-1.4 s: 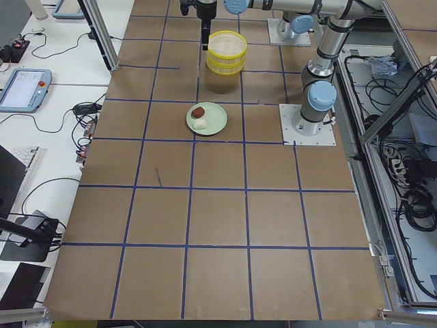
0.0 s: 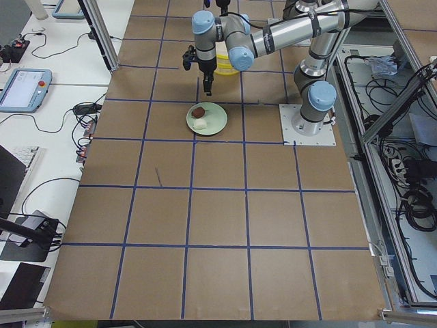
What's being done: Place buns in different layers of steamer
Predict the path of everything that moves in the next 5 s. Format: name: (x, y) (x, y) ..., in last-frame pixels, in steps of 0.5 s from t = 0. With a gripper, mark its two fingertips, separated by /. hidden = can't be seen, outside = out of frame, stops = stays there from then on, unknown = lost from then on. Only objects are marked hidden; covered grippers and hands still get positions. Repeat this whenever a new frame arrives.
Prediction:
white bun: (199, 124) (199, 124) (199, 124) (199, 124) (199, 124) (199, 124) (199, 124) (199, 112) (199, 94) (205, 72) (216, 57)
yellow steamer layer: (227, 48) (227, 48) (227, 47) (226, 42) (223, 28) (222, 21) (222, 17) (224, 12) (226, 7) (228, 3) (229, 1)
robot's left gripper: (210, 94)/(211, 80) (210, 117)/(212, 103) (208, 125)/(210, 111) (209, 129)/(210, 115) (205, 130)/(206, 118) (203, 129)/(203, 120) (204, 127)/(203, 120) (202, 123)/(202, 122) (198, 105)/(198, 104) (208, 71)/(208, 71) (227, 53)/(227, 53)
robot's right gripper: (227, 29)/(227, 19) (227, 36)/(228, 27) (228, 36)/(228, 31) (229, 31)/(229, 30) (225, 16)/(225, 15) (223, 6)/(223, 5) (224, 3)/(224, 3) (224, 3)/(224, 2) outside outside outside

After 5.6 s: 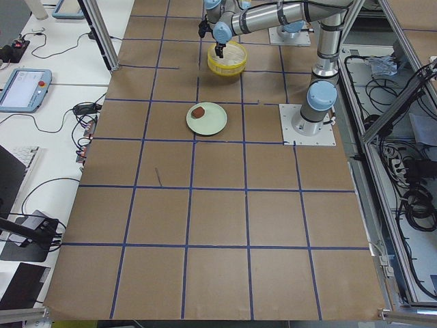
brown bun: (198, 112) (198, 112) (198, 112) (198, 112) (198, 112) (198, 112) (199, 102) (201, 92) (203, 82) (210, 68) (223, 46)
yellow steamer layer: hidden (229, 12) (227, 30) (228, 38) (229, 47) stops
robot's left gripper: (221, 59)/(224, 49) (206, 84)/(207, 72) (199, 102)/(198, 90) (200, 113)/(198, 101) (203, 118)/(201, 107) (202, 115)/(201, 111) (200, 109)/(199, 108) (205, 92)/(205, 91) (207, 86)/(207, 85) (211, 72)/(211, 71) (226, 49)/(226, 48)
robot's right gripper: outside outside (232, 17)/(232, 17) (233, 31)/(234, 30) (233, 34)/(233, 34) (233, 35)/(233, 34) (232, 35)/(232, 33) (230, 38)/(230, 33) (229, 39)/(229, 30) (224, 23)/(225, 12) outside

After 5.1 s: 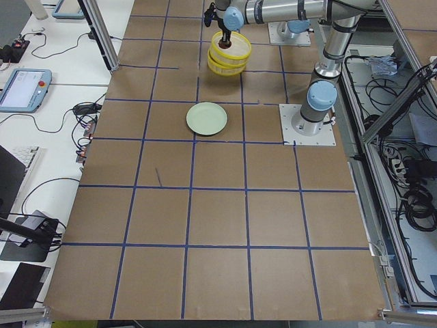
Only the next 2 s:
brown bun: (225, 44) (229, 47) (234, 50) (238, 50) (242, 47)
robot's left gripper: (228, 47)/(228, 46) (233, 43)/(233, 41) (232, 44)/(233, 36) (226, 39)/(228, 27) (216, 42)/(218, 29)

